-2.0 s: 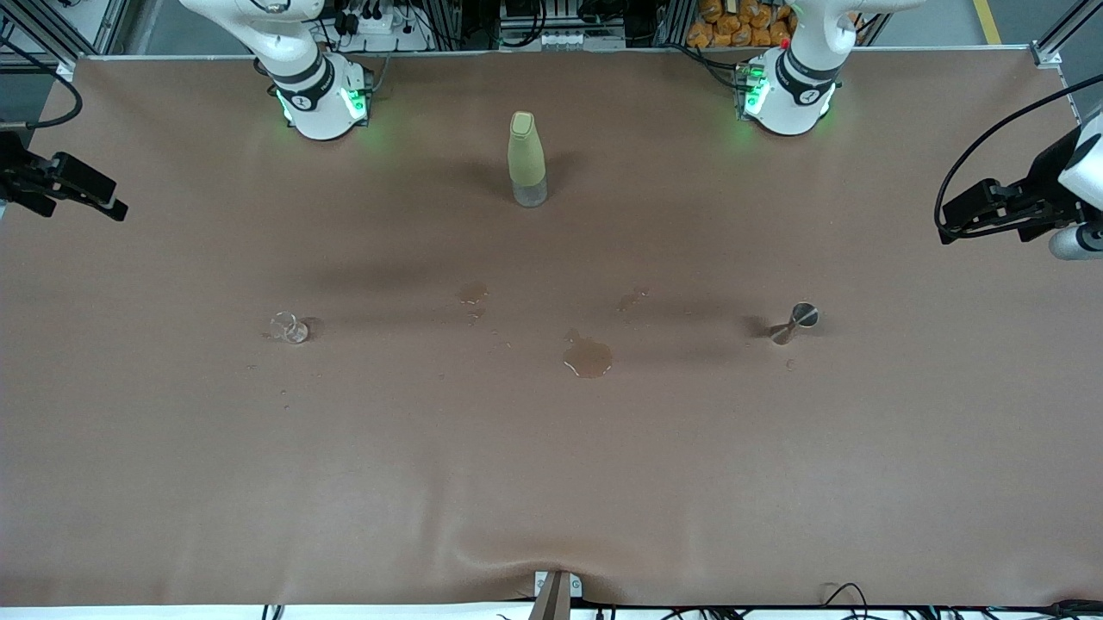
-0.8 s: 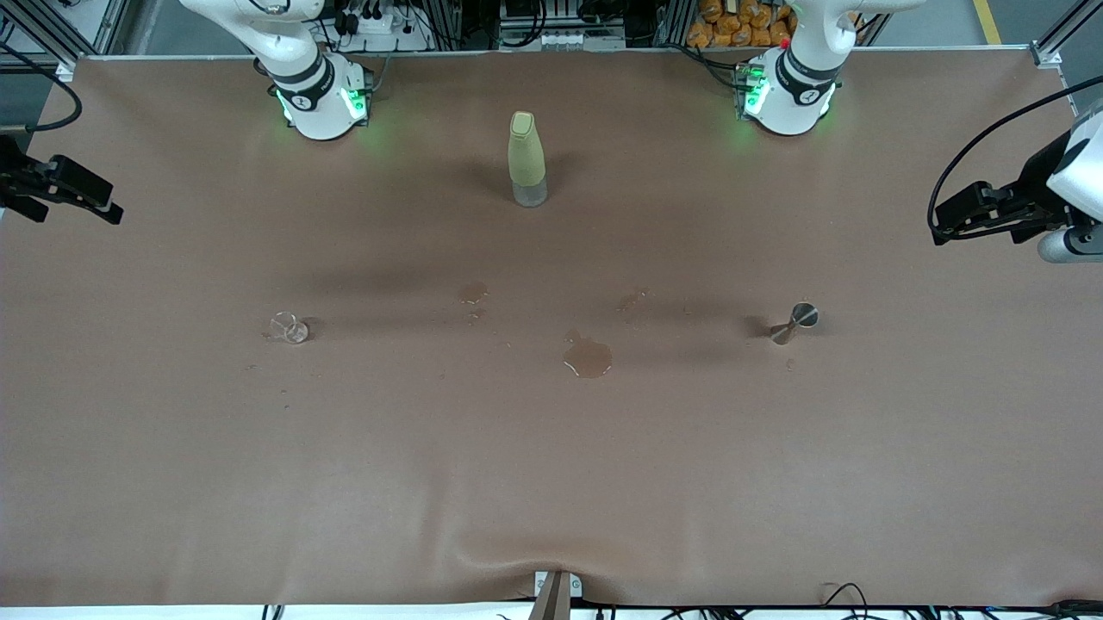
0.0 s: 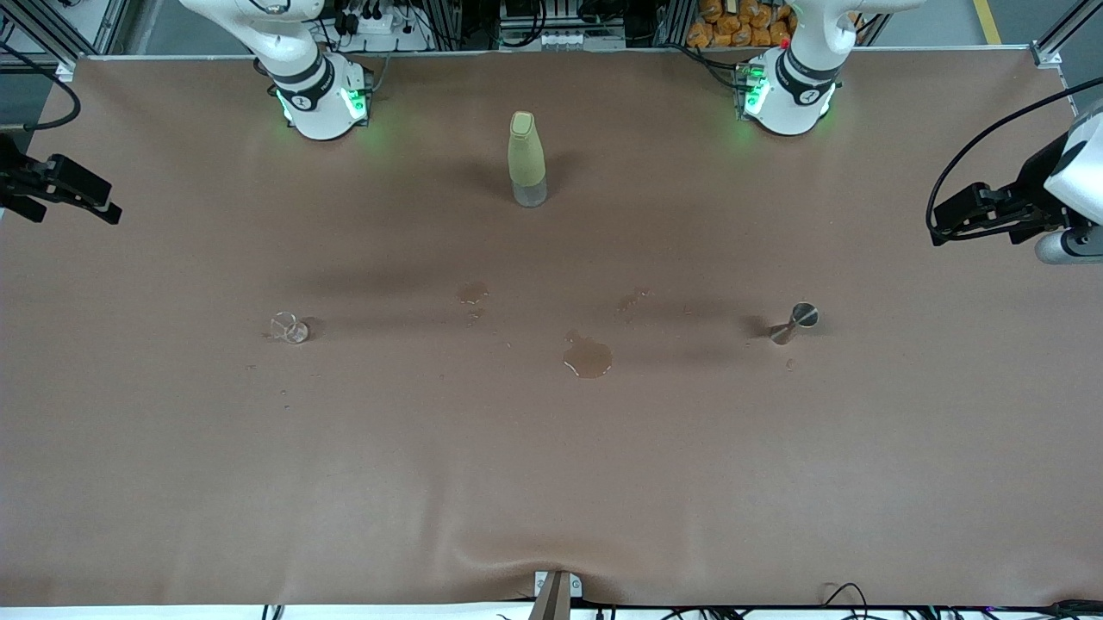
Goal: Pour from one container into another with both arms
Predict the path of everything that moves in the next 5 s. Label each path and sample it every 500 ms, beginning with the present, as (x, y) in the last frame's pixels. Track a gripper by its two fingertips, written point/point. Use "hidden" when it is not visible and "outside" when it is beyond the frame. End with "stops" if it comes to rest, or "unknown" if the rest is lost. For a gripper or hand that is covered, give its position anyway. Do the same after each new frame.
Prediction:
robot's left gripper: (936, 239)/(1008, 237) (935, 239)/(1007, 237) (934, 240)/(1005, 237) (933, 240)/(1005, 237) (935, 240)/(1006, 237) (936, 240)/(1007, 237) (936, 240)/(1007, 237) (935, 240)/(1006, 238) (949, 239)/(1016, 244) (936, 262)/(984, 285) (913, 285)/(942, 324)
robot's right gripper: (46, 216)/(116, 218) (45, 216)/(115, 218) (42, 219)/(115, 215) (38, 220)/(111, 213) (37, 220)/(111, 213) (36, 220)/(110, 213) (36, 220)/(110, 213) (36, 220)/(110, 213) outside/(62, 200) outside outside

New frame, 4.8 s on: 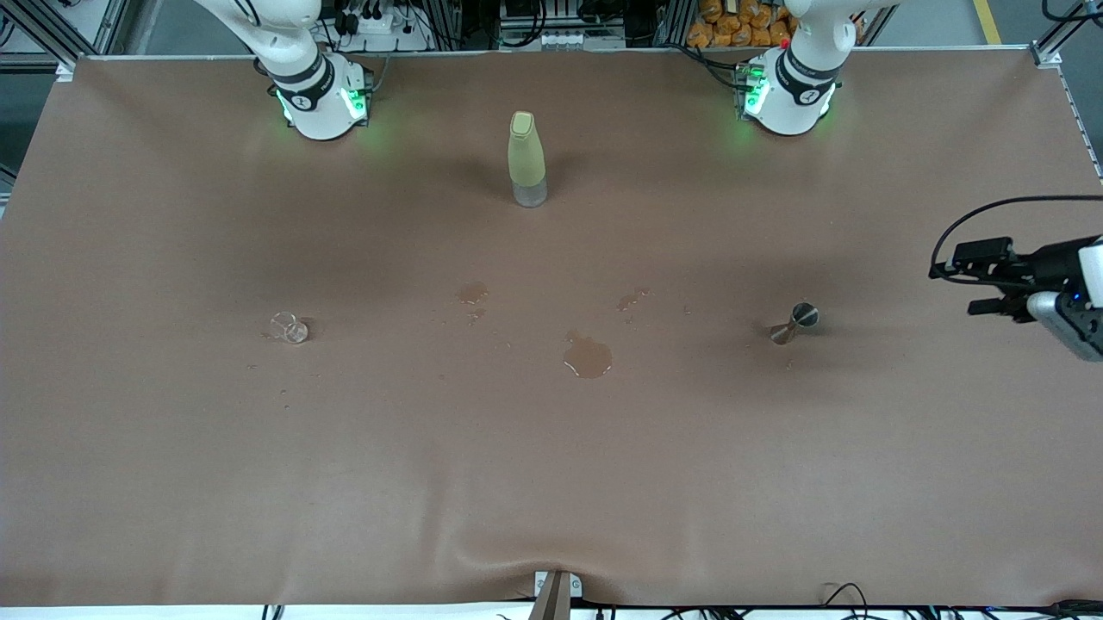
metal jigger: (794, 322) (794, 322) (794, 322) (794, 322) (794, 322) (794, 322) (794, 322) (794, 324) (794, 327) (786, 333) (738, 341)
robot's left gripper: (931, 275)/(967, 309) (900, 295)/(916, 344) (873, 303)/(876, 355) (855, 301)/(857, 349) (824, 309)/(828, 353) (804, 313)/(809, 356) (788, 315)/(791, 348) (785, 320)/(787, 344) (783, 327)/(784, 339) (777, 335)/(778, 346) (728, 345)/(728, 356)
robot's right gripper: outside outside (36, 325)/(56, 272) (107, 345)/(121, 297) (176, 346)/(190, 304) (225, 340)/(238, 299) (245, 334)/(258, 294) (260, 339)/(273, 299) (266, 344)/(281, 305) (263, 350)/(278, 311) (263, 357)/(280, 318)

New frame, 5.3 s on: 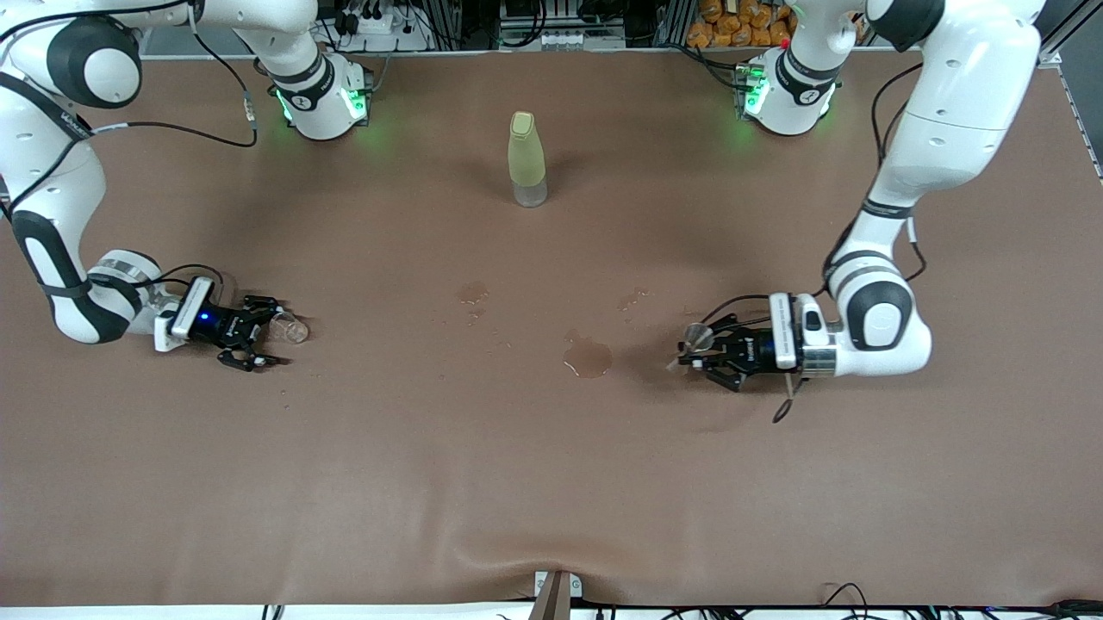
small clear glass cup: (290, 327) (290, 327) (290, 327) (291, 327) (295, 327) (300, 327) (284, 319) (253, 295) (212, 252) (248, 232) (302, 218)
metal jigger: (693, 346) (635, 356) (589, 358) (569, 356) (554, 352) (537, 346) (517, 339) (496, 331) (476, 321) (465, 314) (452, 304)
robot's left gripper: (679, 349)/(679, 360) (625, 359)/(626, 371) (581, 362)/(583, 373) (560, 357)/(563, 367) (544, 358)/(547, 369) (531, 351)/(534, 361) (516, 340)/(518, 350) (490, 333)/(491, 343) (472, 324)/(473, 335) (467, 323)/(468, 334) (447, 306)/(448, 316)
robot's right gripper: (279, 360)/(294, 320) (295, 360)/(309, 320) (304, 358)/(316, 318) (317, 348)/(322, 327) (320, 341)/(322, 334) (329, 340)/(331, 332) (320, 333)/(322, 325) (294, 310)/(295, 301) (259, 262)/(261, 253) (296, 241)/(296, 232) (352, 229)/(353, 219)

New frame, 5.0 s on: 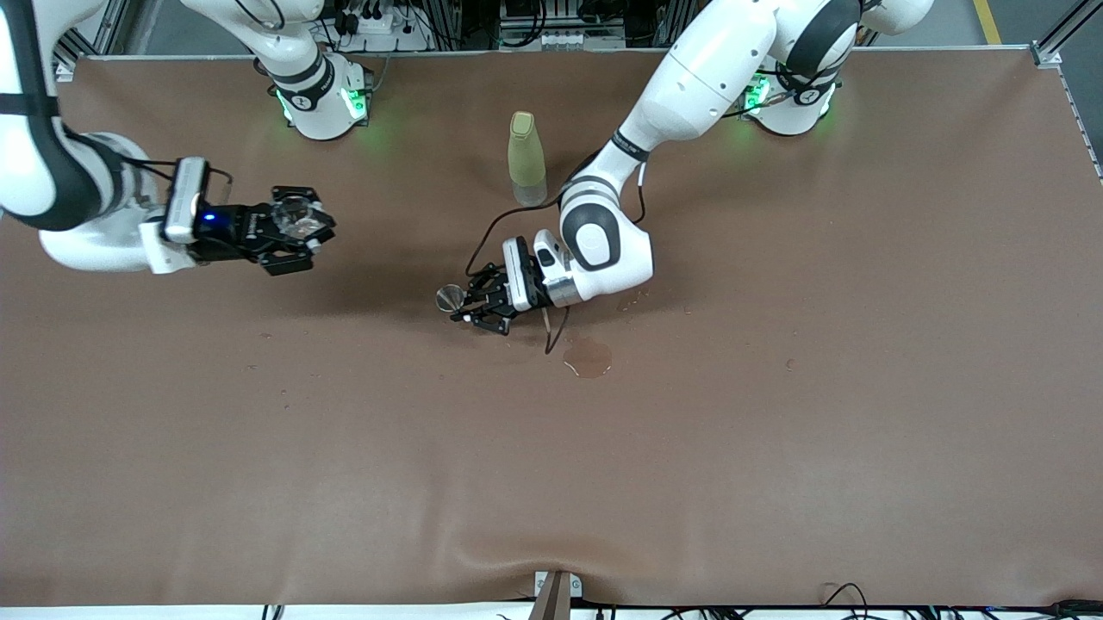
small clear glass cup: (298, 219) (355, 214) (396, 210) (411, 203) (418, 204) (421, 207) (424, 210) (433, 212) stops
metal jigger: (453, 305) (438, 291) stops
robot's left gripper: (448, 307)/(450, 318) (434, 296)/(436, 306) stops
robot's right gripper: (347, 229)/(347, 219) (397, 225)/(397, 215) (451, 217)/(451, 208) (456, 211)/(456, 201) (456, 213)/(456, 203) (457, 214)/(457, 204) (463, 214)/(463, 204) (470, 213)/(470, 204) stops

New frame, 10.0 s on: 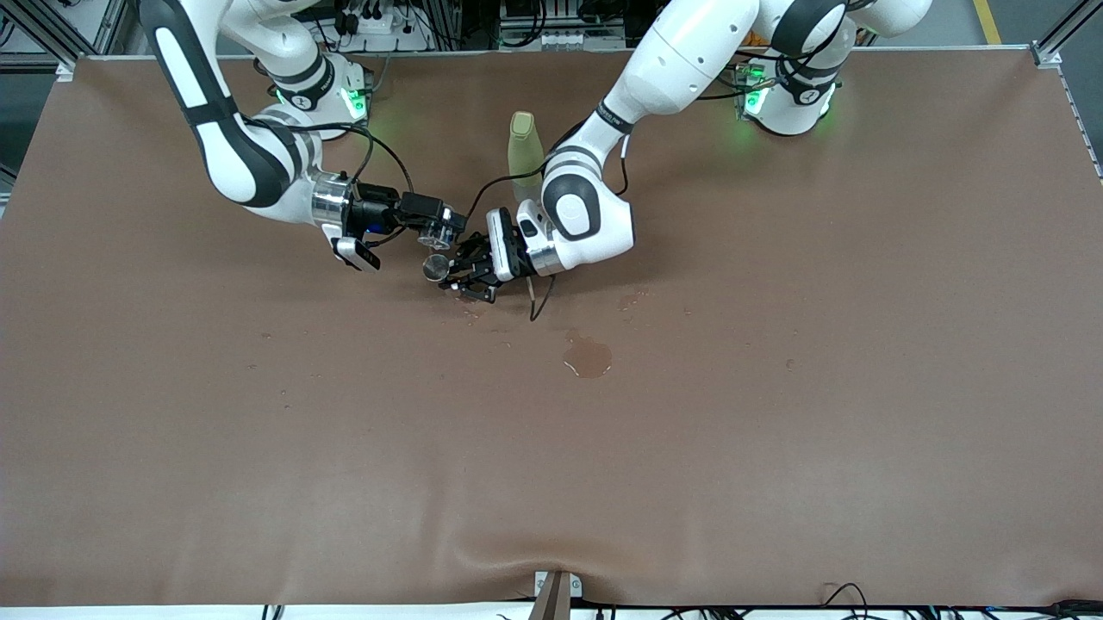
small clear glass cup: (439, 232) (441, 233) (443, 234) (421, 234) (391, 233) (361, 233) (314, 241) (262, 254) (244, 269) (259, 287) (269, 301)
metal jigger: (439, 274) (439, 274) (439, 274) (457, 279) (480, 285) (504, 291) (557, 297) (622, 302) (686, 298) (740, 288) (772, 282)
robot's left gripper: (437, 276)/(439, 286) (438, 276)/(439, 286) (438, 276)/(440, 286) (439, 276)/(441, 286) (450, 284)/(452, 295) (493, 295)/(495, 306) (559, 300)/(562, 311) (616, 310)/(619, 321) (677, 301)/(679, 312) (733, 290)/(734, 300) (768, 284)/(769, 294)
robot's right gripper: (477, 226)/(476, 223) (481, 226)/(479, 222) (481, 225)/(480, 222) (481, 226)/(480, 222) (480, 229)/(479, 220) (420, 242)/(420, 231) (321, 239)/(322, 228) (267, 257)/(268, 247) (282, 279)/(283, 270) (297, 297)/(297, 289) (304, 315)/(304, 307)

